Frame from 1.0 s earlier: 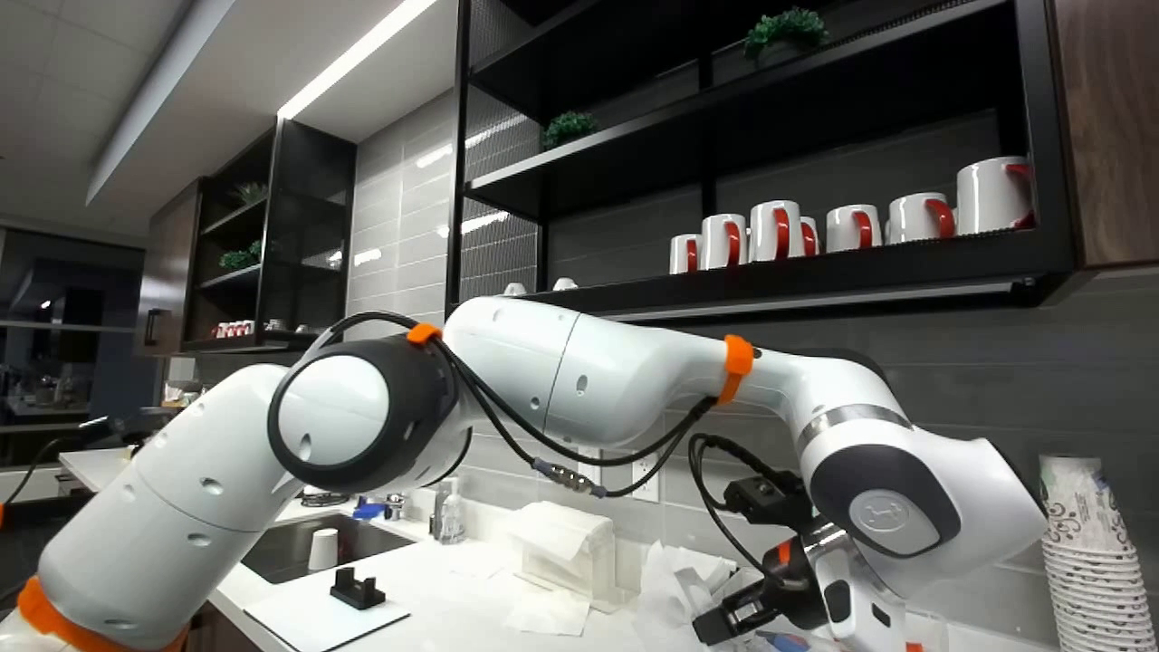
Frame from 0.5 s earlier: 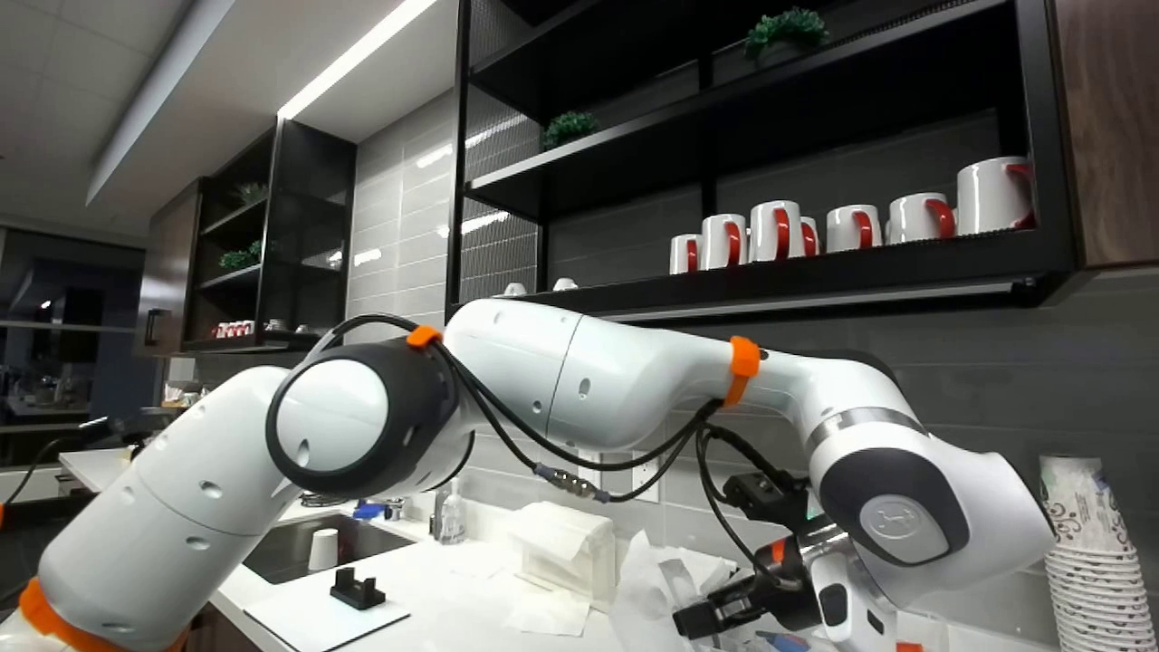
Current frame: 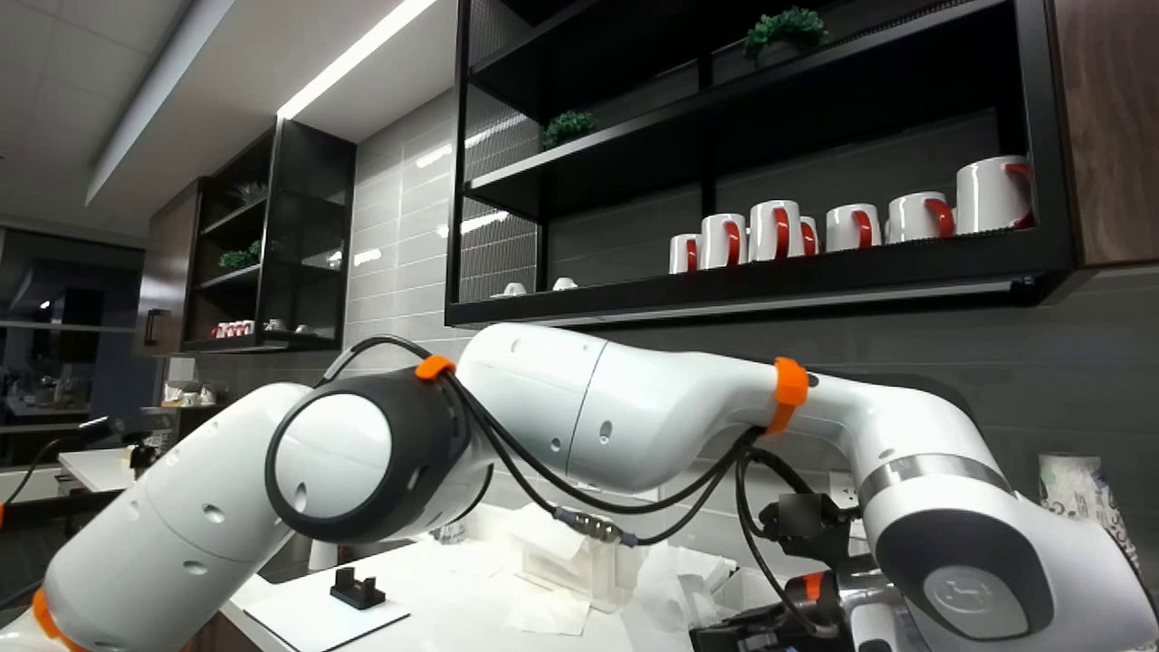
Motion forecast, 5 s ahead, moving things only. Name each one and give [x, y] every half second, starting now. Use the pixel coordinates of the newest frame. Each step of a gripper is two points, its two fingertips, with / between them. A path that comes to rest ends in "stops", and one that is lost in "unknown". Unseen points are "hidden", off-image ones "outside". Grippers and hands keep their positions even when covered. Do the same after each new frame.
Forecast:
white paper napkin: [677, 603] [674, 601] [669, 598] [667, 597] [629, 593] [558, 589] [488, 584] [462, 600] [460, 616] [502, 623] [496, 619]
gripper: [689, 648]/[691, 646] [695, 643]/[697, 641] [689, 608]/[690, 605] [667, 577]/[668, 575] [672, 583]/[673, 581] [605, 564]/[605, 562] [501, 559]/[500, 558] [443, 575]/[441, 574] [474, 598]/[472, 598] [511, 611]/[502, 611] [519, 575]/[494, 576]

